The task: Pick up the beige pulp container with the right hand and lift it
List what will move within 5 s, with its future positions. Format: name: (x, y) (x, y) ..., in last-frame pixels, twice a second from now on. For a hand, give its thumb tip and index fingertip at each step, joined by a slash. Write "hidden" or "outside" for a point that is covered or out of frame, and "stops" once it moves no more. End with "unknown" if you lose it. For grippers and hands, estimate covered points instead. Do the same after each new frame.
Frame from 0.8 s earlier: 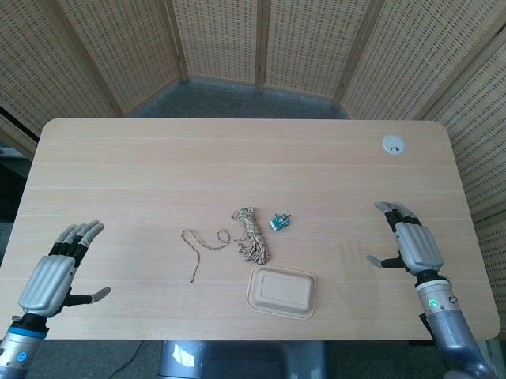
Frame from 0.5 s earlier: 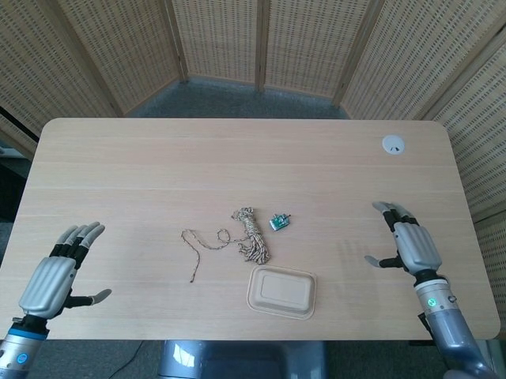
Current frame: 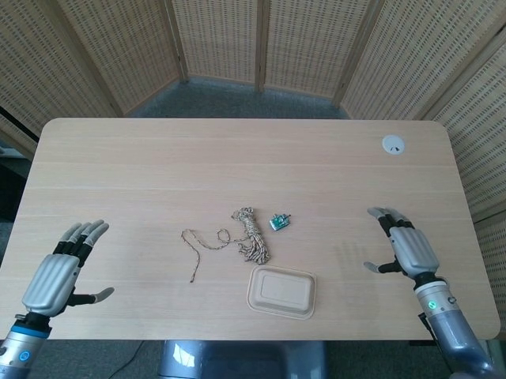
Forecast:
beige pulp container: (281, 291) (281, 291) (281, 291) (281, 291) (281, 291) (281, 291) (277, 280) (272, 275) (272, 273) (284, 245) (295, 210)
speckled rope bundle with loose end: (244, 238) (244, 238) (244, 238) (244, 238) (244, 238) (244, 238) (241, 235) (240, 232) stops
left robot hand: (113, 289)/(108, 225) (119, 286)/(116, 223) (122, 284)/(120, 221) (121, 283)/(120, 220) (120, 283)/(118, 220) (119, 282)/(117, 219) (116, 282)/(113, 219) (113, 282)/(110, 219) (112, 282)/(108, 219) (112, 283)/(108, 220) (108, 286)/(103, 223)
right robot hand: (364, 263)/(368, 209) (345, 288)/(336, 236) (329, 306)/(314, 254) (312, 315)/(298, 265) (298, 321)/(283, 271) (285, 314)/(273, 266) (285, 299)/(274, 251) (283, 291)/(271, 244) (281, 287)/(270, 246) (293, 259)/(289, 222) (303, 227)/(303, 186)

